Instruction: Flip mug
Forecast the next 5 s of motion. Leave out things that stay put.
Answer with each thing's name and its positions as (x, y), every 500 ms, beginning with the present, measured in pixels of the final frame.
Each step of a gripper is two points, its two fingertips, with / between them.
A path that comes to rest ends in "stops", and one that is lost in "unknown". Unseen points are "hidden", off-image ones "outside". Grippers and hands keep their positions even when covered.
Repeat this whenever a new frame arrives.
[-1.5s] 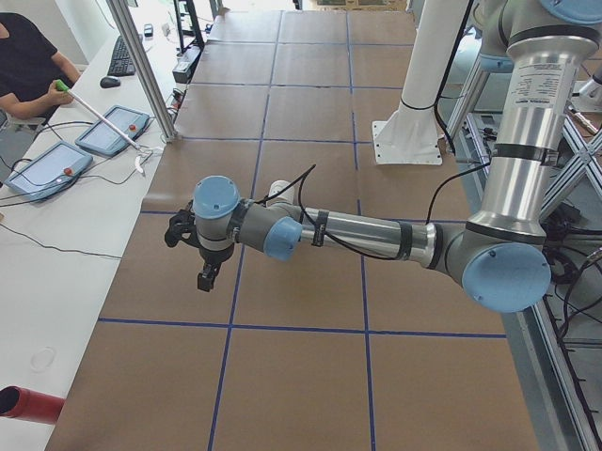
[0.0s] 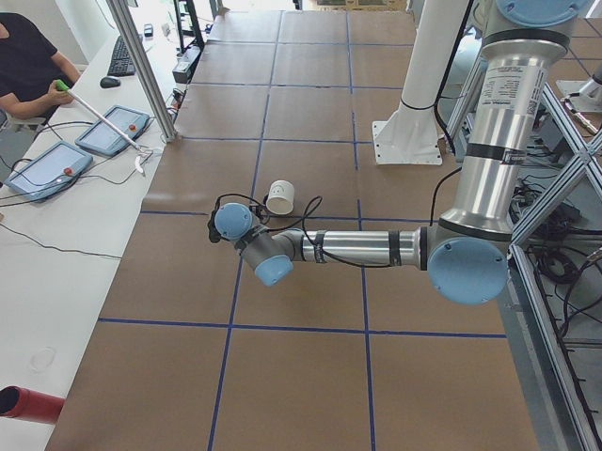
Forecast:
white mug with black handle: (280, 196) (280, 196) (280, 196) (280, 196) (280, 196) (280, 196) (280, 196) (280, 196) (283, 189) (287, 179) (291, 168)
robot's left gripper: (258, 246)/(261, 218) (255, 234)/(259, 207) (259, 226)/(263, 200) (268, 224)/(269, 199) (273, 215)/(272, 190) (275, 208)/(272, 184) (276, 203)/(273, 179) (280, 202)/(277, 180) (280, 193)/(279, 184) (283, 179)/(283, 178) (292, 164)/(292, 163)

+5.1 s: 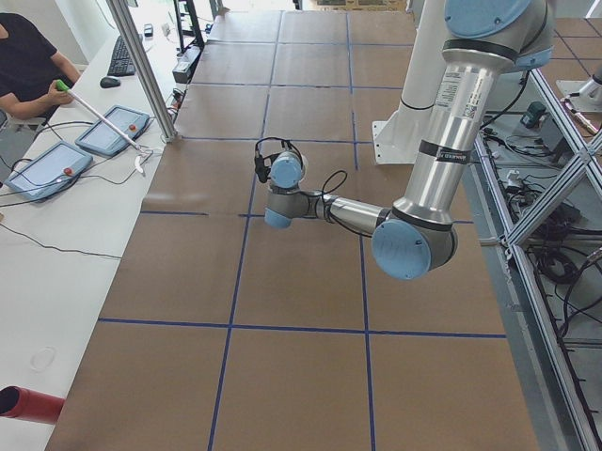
white mug with black handle: (293, 165) hidden hidden (274, 114) (276, 118) (278, 123) (280, 128) (282, 129) stops
robot's left gripper: (291, 158)/(291, 157) (279, 137)/(279, 135) (271, 115)/(271, 113) (273, 106)/(273, 105) (274, 106)/(274, 105) (279, 114)/(279, 114) (283, 124)/(284, 123) (286, 125)/(286, 125) (286, 127)/(287, 124) (284, 129)/(290, 118) (283, 117)/(289, 105)

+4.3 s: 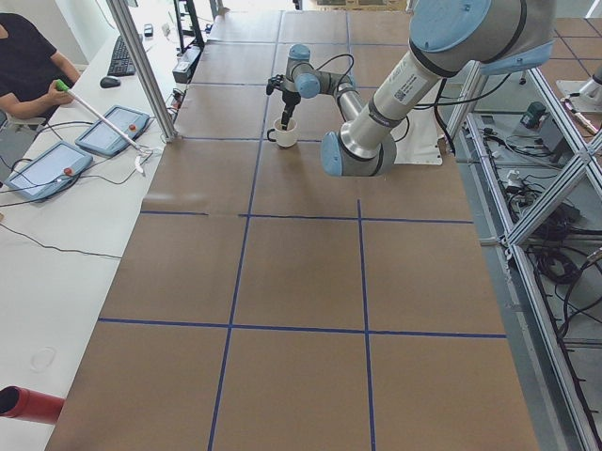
robot's left gripper: (284, 130)/(289, 120) (284, 124)/(289, 112) (278, 99)/(285, 87) (251, 92)/(262, 80) (220, 143)/(237, 129) (191, 251)/(211, 230) (207, 342)/(224, 309) (225, 346)/(235, 311) (236, 326)/(243, 293) (245, 324)/(252, 292) (252, 325)/(259, 292)

